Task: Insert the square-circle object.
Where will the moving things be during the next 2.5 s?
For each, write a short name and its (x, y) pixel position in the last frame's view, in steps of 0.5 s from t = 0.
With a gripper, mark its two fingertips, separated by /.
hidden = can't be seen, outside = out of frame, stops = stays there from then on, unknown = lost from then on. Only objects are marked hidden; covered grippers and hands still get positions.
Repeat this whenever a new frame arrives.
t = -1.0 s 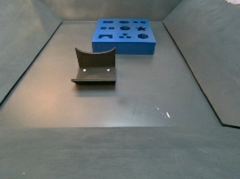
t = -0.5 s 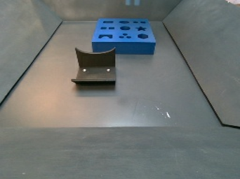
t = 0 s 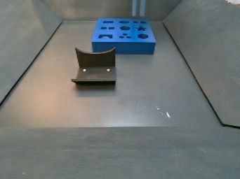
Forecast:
light blue square-circle peg: (139, 4) (140, 7) (141, 9) (141, 12) (141, 13) (144, 14)
robot gripper: outside outside outside (133, 3)/(149, 3) (134, 4)/(149, 3) (137, 6)/(153, 6)

